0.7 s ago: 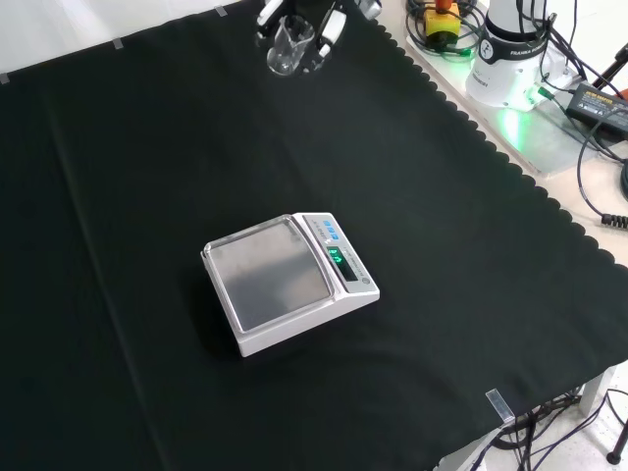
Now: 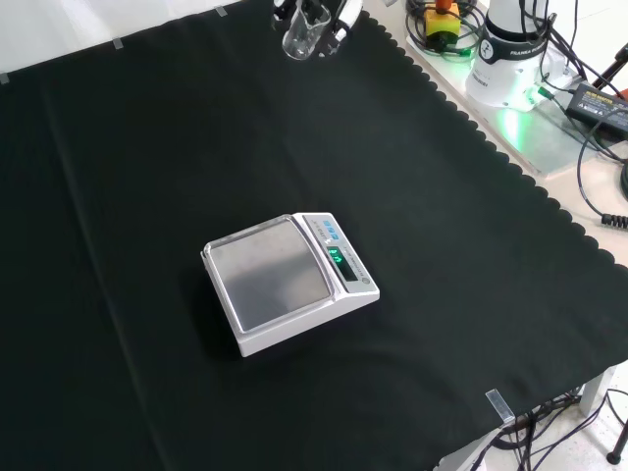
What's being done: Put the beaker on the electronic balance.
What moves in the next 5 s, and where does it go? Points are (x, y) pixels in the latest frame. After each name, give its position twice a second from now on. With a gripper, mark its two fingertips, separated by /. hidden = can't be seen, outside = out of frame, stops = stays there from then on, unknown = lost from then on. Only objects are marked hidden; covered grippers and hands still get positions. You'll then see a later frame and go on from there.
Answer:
clear glass beaker: (305, 30) (296, 59) (288, 88) (275, 118) (257, 151) (239, 185) (235, 208) (234, 228) (238, 241) (247, 244) (252, 245)
black and white robot gripper: (280, 27)/(325, 52) (270, 60)/(318, 80) (261, 92)/(311, 107) (248, 125)/(301, 135) (230, 161)/(284, 165) (213, 197)/(268, 194) (210, 221)/(264, 214) (211, 243)/(263, 231) (215, 256)/(266, 242) (220, 256)/(276, 242) (214, 248)/(282, 230)

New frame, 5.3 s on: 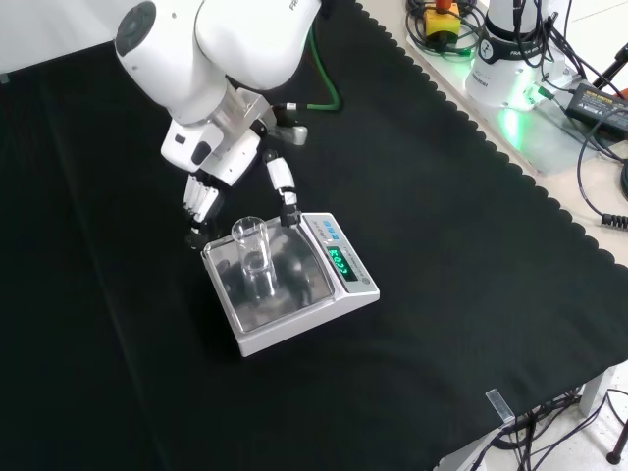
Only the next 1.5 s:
black and white robot gripper: (195, 242)/(291, 220) (209, 201)/(304, 177) (234, 125)/(325, 99) (244, 46)/(335, 33)

